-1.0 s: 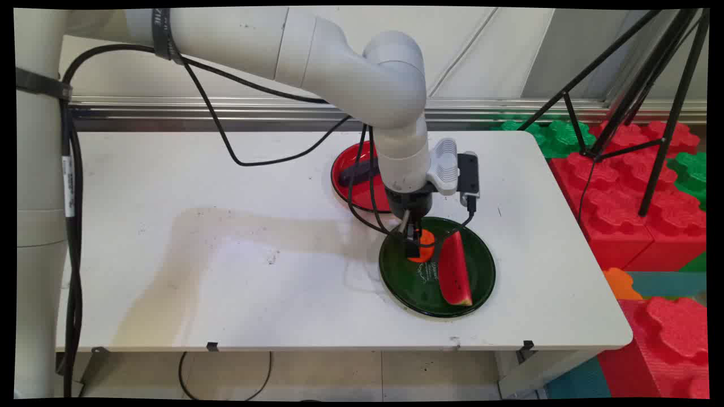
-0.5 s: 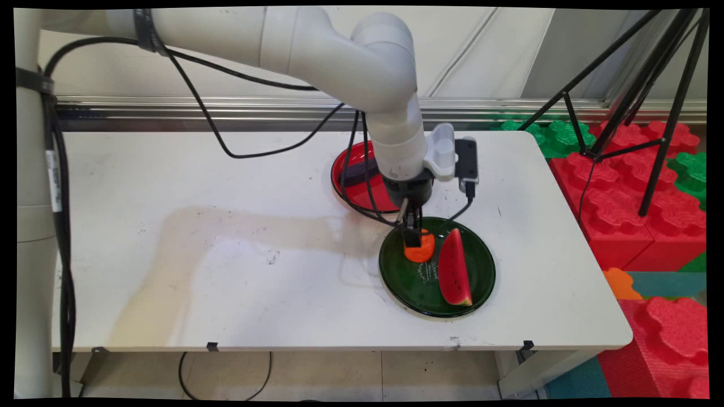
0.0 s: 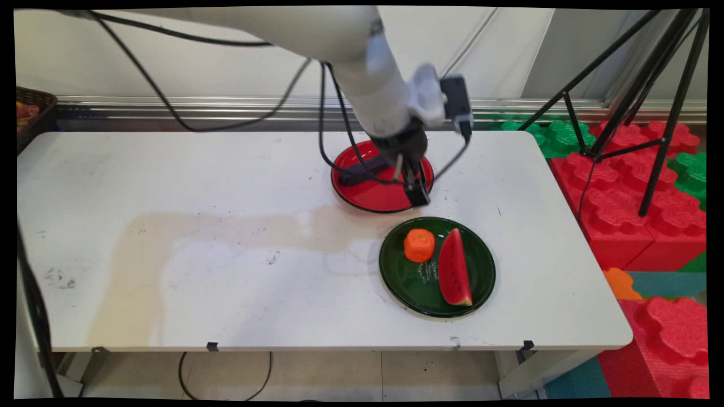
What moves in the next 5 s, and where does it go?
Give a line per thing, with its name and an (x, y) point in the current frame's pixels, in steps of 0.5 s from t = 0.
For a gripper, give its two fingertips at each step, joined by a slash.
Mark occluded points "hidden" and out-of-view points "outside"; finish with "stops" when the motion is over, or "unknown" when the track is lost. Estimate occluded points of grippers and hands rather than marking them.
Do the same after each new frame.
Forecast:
purple eggplant: (371, 166) (371, 166) (371, 166) (371, 166) (371, 166) (371, 166) (371, 166) (371, 165) (366, 143) (357, 125) (329, 140)
black two-finger gripper: (421, 205)/(421, 187) (404, 163)/(403, 148) (387, 138)/(382, 124) (384, 136)/(377, 122) (388, 152)/(378, 139) (386, 161)/(376, 148) (381, 166)/(373, 154) (376, 169)/(370, 158) (372, 148)/(365, 136) (363, 130)/(356, 118) (335, 145)/(328, 133)

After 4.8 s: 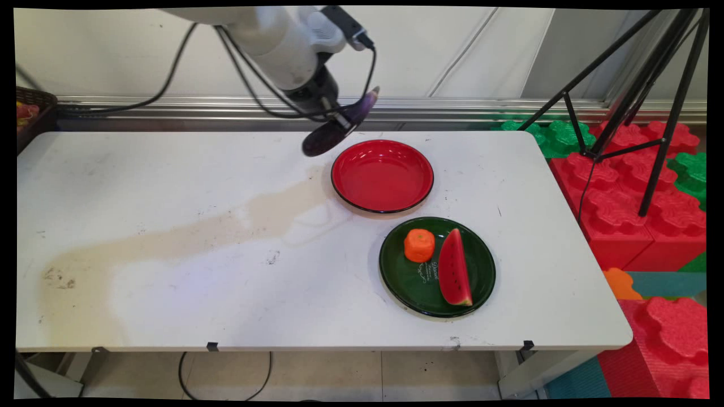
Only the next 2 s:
purple eggplant: (340, 125) (312, 162) (301, 200) (294, 231) (291, 244)
black two-finger gripper: (346, 130)/(339, 119) (317, 167)/(311, 155) (306, 207)/(300, 193) (298, 240)/(291, 226) (294, 254)/(287, 240)

